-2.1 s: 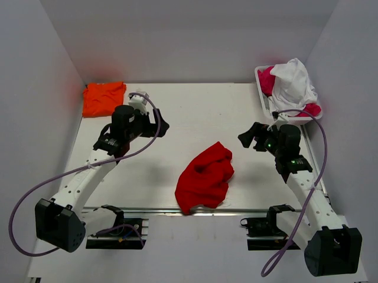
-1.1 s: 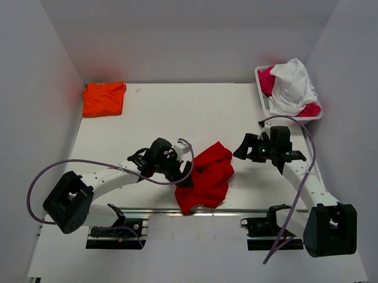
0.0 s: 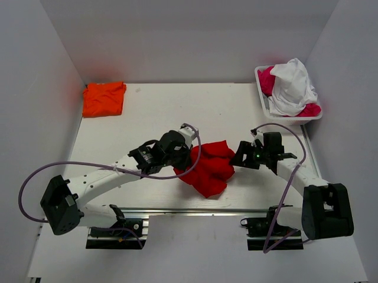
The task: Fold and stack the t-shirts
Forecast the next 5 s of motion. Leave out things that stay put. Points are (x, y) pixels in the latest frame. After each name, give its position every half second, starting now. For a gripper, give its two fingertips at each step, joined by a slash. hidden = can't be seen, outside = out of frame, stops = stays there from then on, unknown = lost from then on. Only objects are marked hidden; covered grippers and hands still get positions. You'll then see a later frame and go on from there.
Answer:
red t-shirt: (207, 167) (207, 162) (209, 141) (216, 127) (210, 133) (212, 148) (207, 147) stops
robot's left gripper: (191, 162)/(191, 162) (187, 160)/(187, 160) (176, 132)/(176, 132) (164, 108)/(164, 108) (163, 100)/(163, 100) (170, 124)/(170, 124) (167, 125)/(167, 125) (149, 125)/(167, 124) (148, 134)/(166, 135) (153, 136)/(169, 138) (163, 136)/(166, 137)
robot's right gripper: (229, 162)/(240, 164) (227, 161)/(230, 161) (239, 128)/(239, 128) (255, 103)/(255, 103) (254, 102)/(254, 102) (231, 124)/(231, 124) (225, 122)/(227, 122) (223, 116)/(239, 115) (219, 161)/(235, 159) (212, 180)/(228, 172) (210, 184)/(223, 177)

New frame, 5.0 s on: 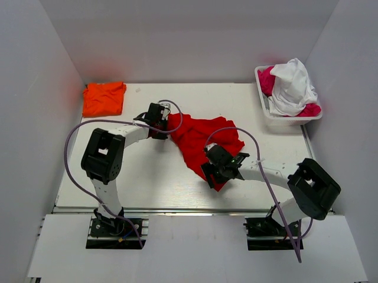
red t-shirt: (206, 146) (201, 140) (194, 128) (193, 112) (194, 109) (188, 135) (182, 156) (183, 144) stops
robot's left gripper: (163, 137)/(165, 137) (164, 132)/(164, 132) (152, 94)/(152, 94) (122, 64)/(122, 64) (81, 50)/(81, 50) (94, 59)/(95, 59) (150, 93)/(150, 93) (163, 82)/(163, 82) (159, 88)/(174, 87) (156, 96)/(172, 96) (161, 147)/(177, 147)
robot's right gripper: (210, 184)/(223, 177) (220, 175)/(220, 175) (236, 127)/(236, 127) (285, 79)/(285, 79) (337, 72)/(337, 72) (311, 79)/(311, 79) (248, 104)/(248, 104) (237, 104)/(237, 104) (237, 97)/(248, 90) (226, 98)/(241, 89) (207, 117)/(220, 111)

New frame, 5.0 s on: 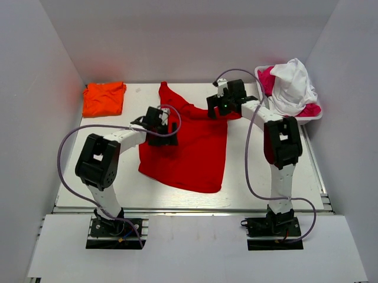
red t-shirt: (184, 144) (179, 146) (179, 140) (182, 135) (182, 134) (182, 134) (182, 134) (182, 134) (182, 134) (182, 133) (186, 130)
robot's left gripper: (161, 144)/(177, 144) (151, 150)/(168, 148) (153, 120)/(170, 119) (141, 129)/(159, 127) (136, 175)/(153, 171) (137, 175)/(149, 172) (143, 169)/(143, 169) (144, 167)/(144, 167) (144, 165)/(144, 165) stops
robot's right gripper: (208, 115)/(221, 110) (208, 128)/(222, 125) (208, 161)/(222, 158) (219, 150)/(235, 149) (233, 169)/(251, 170) (233, 173)/(251, 174) (231, 179)/(248, 180) (229, 181)/(238, 182) (232, 179)/(232, 179) (242, 180)/(242, 180) (247, 170)/(247, 170)

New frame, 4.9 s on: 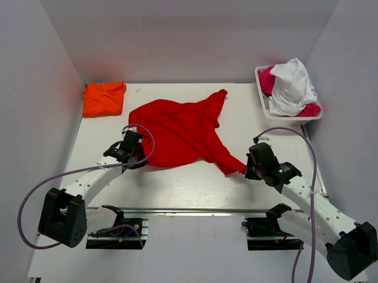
red t-shirt: (183, 133) (195, 121) (198, 114) (201, 108) (207, 105) (212, 122) (216, 139) (203, 150) (196, 147) (195, 143) (195, 141)
robot's left gripper: (144, 163)/(144, 163) (137, 107)/(137, 107) (97, 38)/(97, 38) (90, 41)/(90, 41) (79, 46)/(79, 46) (72, 59)/(72, 59) (68, 76)/(68, 76) (103, 84)/(103, 84) (120, 101)/(120, 101) (126, 100)/(126, 100) (132, 95)/(132, 95)
robot's right gripper: (247, 172)/(247, 172) (255, 123)/(255, 123) (299, 66)/(299, 66) (332, 49)/(332, 49) (352, 40)/(352, 40) outside outside (327, 60)/(327, 60) (275, 74)/(275, 74) (259, 72)/(259, 72) (257, 69)/(257, 69)

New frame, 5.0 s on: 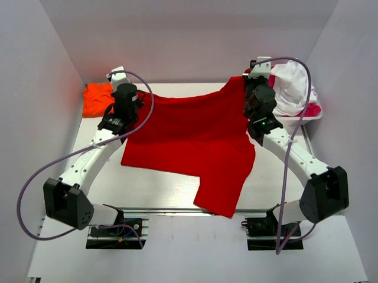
robot's left gripper: (131, 95)/(131, 95) (136, 92)/(136, 92) (140, 89)/(140, 89) (144, 94)/(144, 94) (136, 94)/(150, 87) (138, 93)/(154, 88) (141, 129)/(157, 125) (140, 134)/(155, 129) (139, 136)/(154, 131) (127, 137)/(144, 129) (120, 182)/(135, 171)
robot's right gripper: (258, 69)/(258, 69) (255, 70)/(255, 70) (250, 69)/(250, 69) (242, 76)/(242, 76) (230, 75)/(247, 73) (229, 78)/(247, 77) (228, 130)/(244, 132) (230, 132)/(245, 135) (231, 130)/(247, 132) (226, 133)/(243, 129) (223, 182)/(238, 177)

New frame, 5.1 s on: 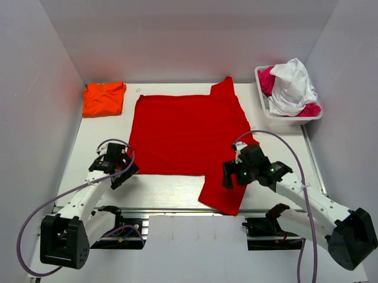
red t-shirt: (197, 141) (197, 141) (197, 141) (197, 141) (197, 141) (197, 141) (196, 139) (194, 135) (193, 129) (193, 126) (193, 124)
robot's left gripper: (120, 183)/(135, 171) (124, 177)/(133, 171) (126, 171)/(128, 170) (129, 169)/(129, 169) (128, 170)/(128, 170) (129, 170)/(129, 170) (131, 160)/(131, 160) (132, 152)/(132, 152) (131, 143)/(131, 143) (130, 134)/(130, 134) (129, 131)/(129, 131)
robot's right gripper: (222, 184)/(238, 179) (221, 201)/(237, 197) (220, 203)/(237, 200) (221, 206)/(238, 203) (224, 205)/(236, 203) (229, 204)/(229, 204) (231, 185)/(231, 185) (225, 161)/(225, 161) (225, 137)/(225, 137) (232, 127)/(232, 127) (234, 121)/(234, 121)

